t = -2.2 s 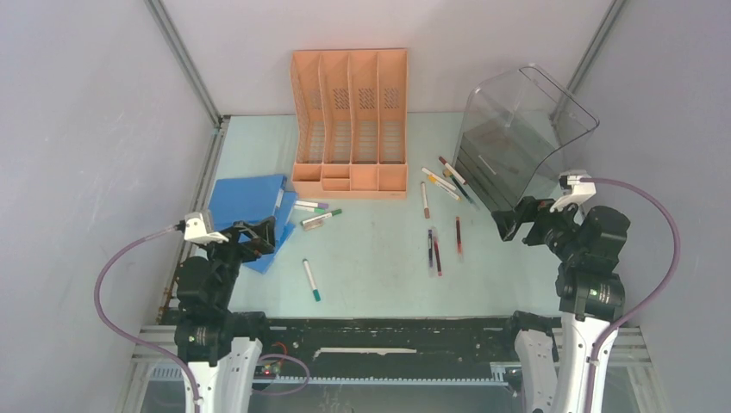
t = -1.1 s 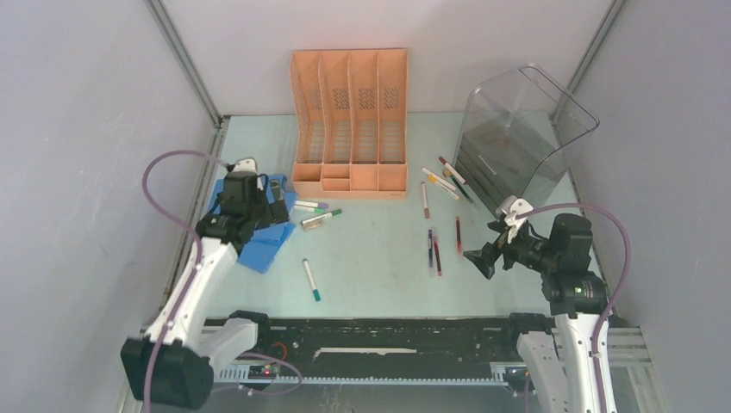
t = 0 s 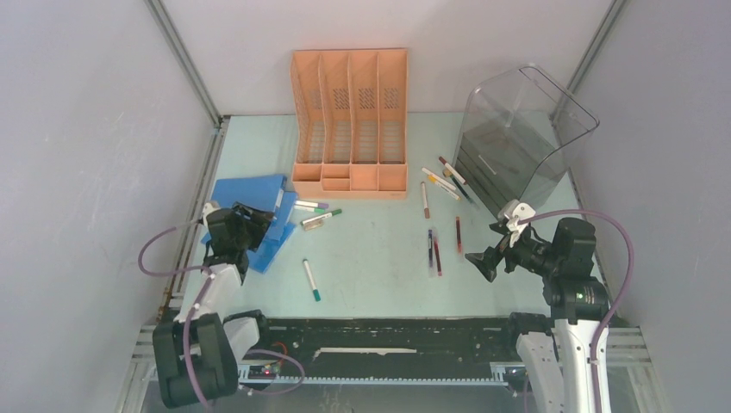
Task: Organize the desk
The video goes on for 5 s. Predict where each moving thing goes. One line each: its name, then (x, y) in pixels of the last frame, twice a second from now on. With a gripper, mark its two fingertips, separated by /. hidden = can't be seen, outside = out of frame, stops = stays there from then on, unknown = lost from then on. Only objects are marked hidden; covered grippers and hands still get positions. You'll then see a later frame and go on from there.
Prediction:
thick blue folder: (246, 204) (246, 204) (244, 201) (244, 200) (244, 199) (241, 197) (230, 191) (236, 186) (310, 184) (359, 182) (370, 182)
robot's left gripper: (263, 230)/(271, 214) (263, 223)/(266, 211) (269, 216)/(269, 211) (271, 212)/(270, 205) (271, 213)/(270, 209) (267, 207)/(267, 207) (258, 199)/(258, 199) (264, 205)/(264, 205) (327, 218)/(327, 218) (371, 218)/(371, 218) (380, 223)/(380, 223)
robot's right gripper: (466, 253)/(488, 226) (467, 253)/(488, 226) (467, 253)/(488, 227) (467, 253)/(488, 227) (467, 253)/(488, 227) (466, 254)/(487, 228) (459, 260)/(476, 231) (428, 263)/(430, 227) (419, 249)/(422, 221) (416, 214)/(430, 207) (414, 209)/(425, 208)

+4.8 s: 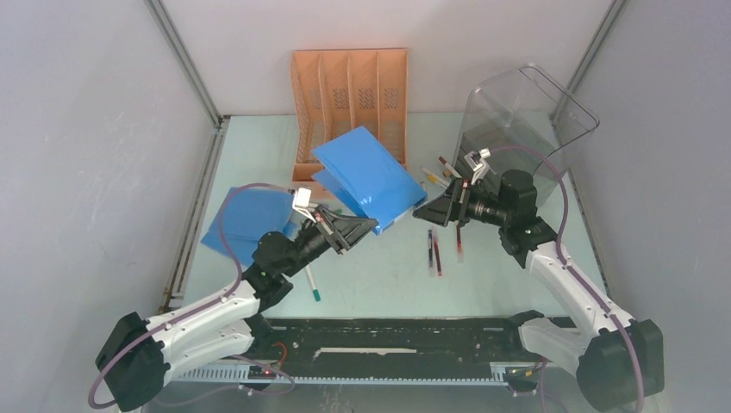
thick blue folder: (368, 180) (375, 186) (382, 192) (387, 196) (388, 196) (388, 196) (399, 217) (410, 238) (417, 231) (424, 201) (425, 171)
robot's left gripper: (377, 220)/(377, 220) (392, 234)/(392, 234) (397, 245)/(397, 245) (376, 243)/(379, 251) (381, 242)/(388, 253) (393, 236)/(393, 236) (386, 246)/(386, 246) (387, 268)/(387, 268) (385, 264)/(389, 271) (344, 235)/(351, 261) (365, 229)/(369, 247)
robot's right gripper: (415, 211)/(427, 210) (420, 206)/(427, 206) (424, 206)/(426, 205) (426, 209)/(426, 209) (427, 211)/(427, 211) (426, 210)/(426, 210) (426, 243)/(423, 222) (431, 245)/(426, 225) (432, 235)/(432, 235) (445, 199)/(445, 199) (448, 159)/(448, 159)

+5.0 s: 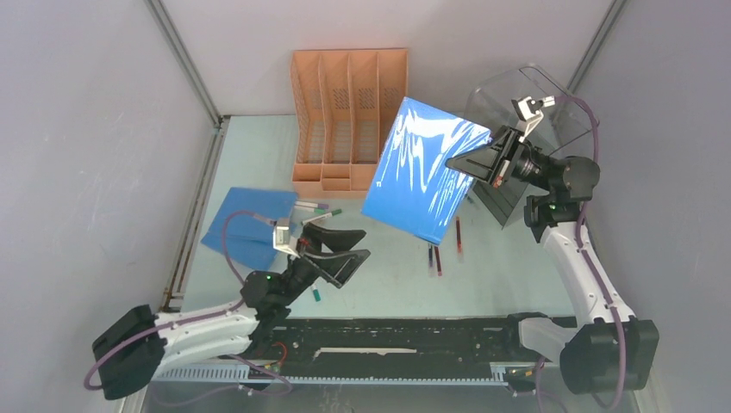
thick blue folder: (425, 170) (419, 180) (403, 179) (359, 165) (324, 151) (318, 131) (312, 111) (306, 116) (306, 113) (308, 107) (312, 112)
robot's left gripper: (364, 231)/(368, 249) (385, 207)/(386, 215) (389, 214)/(389, 215) (340, 208)/(341, 209) (309, 180)/(311, 180) (296, 147)/(298, 147) (302, 122)/(304, 122) (298, 134)/(300, 134) (292, 124)/(294, 124) (297, 118)/(299, 118) (306, 127)/(308, 127)
robot's right gripper: (448, 159)/(448, 159) (441, 170)/(441, 170) (441, 175)/(441, 175) (442, 202)/(446, 180) (439, 207)/(448, 186) (438, 208)/(448, 186) (435, 211)/(445, 187) stops

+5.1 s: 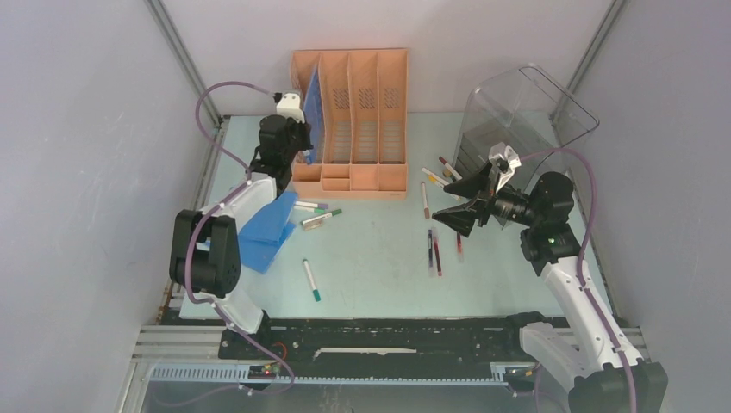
thick blue folder: (313, 114) (312, 108) (313, 124) (313, 134) stops
robot's left gripper: (307, 125)/(309, 125) (305, 119)/(307, 119) (307, 132)/(308, 132) (292, 131)/(311, 131) (268, 149)/(291, 140) (266, 200)/(284, 186) (267, 237)/(279, 223) (267, 244)/(271, 236) (264, 244)/(270, 231) (267, 245)/(273, 230) (269, 240)/(273, 229)

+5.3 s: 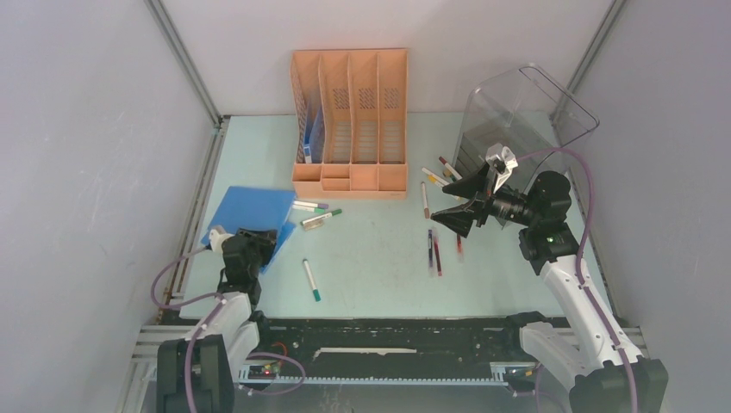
thin blue folder: (250, 216) (247, 215) (244, 214) (250, 212) (259, 214) (263, 217) (263, 219) (272, 222) stops
robot's left gripper: (270, 240)/(273, 231) (272, 233)/(272, 233) (265, 226)/(265, 226) (264, 225)/(264, 225) (268, 221)/(268, 221) (275, 224)/(275, 224) (277, 227)/(277, 227) (278, 227)/(278, 227) (276, 235)/(282, 228) (292, 229)/(312, 222) (285, 236)/(309, 237)
robot's right gripper: (432, 213)/(441, 189) (432, 213)/(441, 189) (432, 213)/(441, 189) (431, 214)/(441, 189) (428, 220)/(435, 194) (386, 252)/(387, 217) (316, 249)/(312, 216) (298, 247)/(296, 215) (318, 256)/(311, 228) (373, 261)/(366, 232) (411, 248)/(406, 218)

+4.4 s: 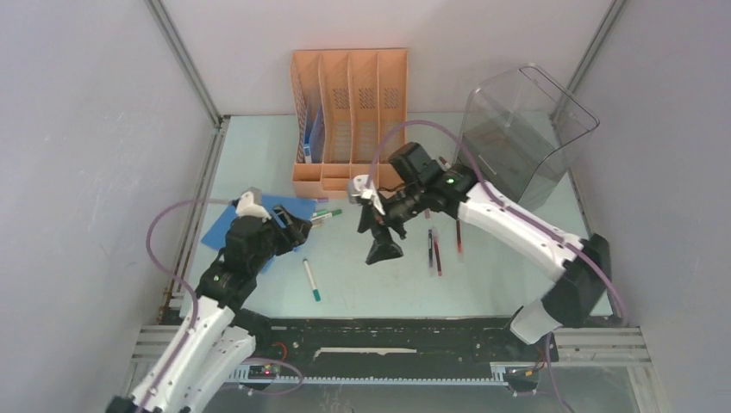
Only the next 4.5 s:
thin blue folder: (275, 221) (275, 221) (275, 221) (275, 222) (273, 223) (272, 224) (274, 218) (283, 223) (296, 227) (304, 228)
robot's left gripper: (292, 232)/(309, 224) (286, 237)/(310, 237) (288, 235)/(309, 237) (290, 236)/(307, 238) (290, 235)/(304, 235) (295, 237)/(301, 237) (302, 233)/(306, 233) (309, 239)/(313, 239) (325, 246)/(329, 246) (335, 249)/(339, 249)
robot's right gripper: (367, 260)/(359, 232) (411, 249)/(407, 218) (409, 250)/(404, 221) (408, 251)/(403, 223) (408, 251)/(403, 223) (409, 252)/(402, 223) (410, 251)/(404, 222) (400, 237)/(405, 217) (356, 226)/(366, 218) (332, 233)/(342, 227)

